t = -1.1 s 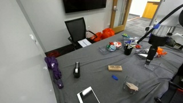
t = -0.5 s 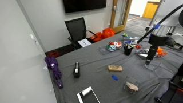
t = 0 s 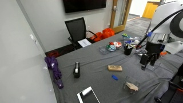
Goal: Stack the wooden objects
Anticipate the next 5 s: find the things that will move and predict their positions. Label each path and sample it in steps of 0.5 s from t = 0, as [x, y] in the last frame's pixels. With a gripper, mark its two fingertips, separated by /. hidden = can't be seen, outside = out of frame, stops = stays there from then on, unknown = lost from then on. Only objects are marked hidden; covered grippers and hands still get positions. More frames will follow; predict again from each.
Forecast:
small wooden block: [132, 86] [132, 86] [132, 86] [132, 86] [132, 86] [132, 87] [133, 87] [133, 86] [132, 83] [125, 72] [120, 65]
gripper: [151, 65]/[143, 69] [146, 72]/[134, 72] [143, 79]/[130, 77] [142, 85]/[129, 83] [140, 87]/[127, 85] [139, 88]/[127, 86] [137, 89]/[129, 88] [136, 89]/[128, 87] [136, 85]/[127, 83] [129, 74]/[121, 71] [123, 67]/[117, 64]

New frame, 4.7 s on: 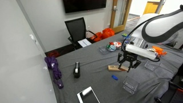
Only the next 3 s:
small wooden block: [124, 69] [118, 63] [117, 63] [115, 63] [115, 65] [115, 66] [114, 67]
gripper: [127, 71]/[120, 68] [121, 65]/[115, 63] [119, 64]/[114, 62] [118, 63]/[113, 62] [118, 65]/[112, 63] [120, 66]/[111, 64] [120, 66]/[111, 64]

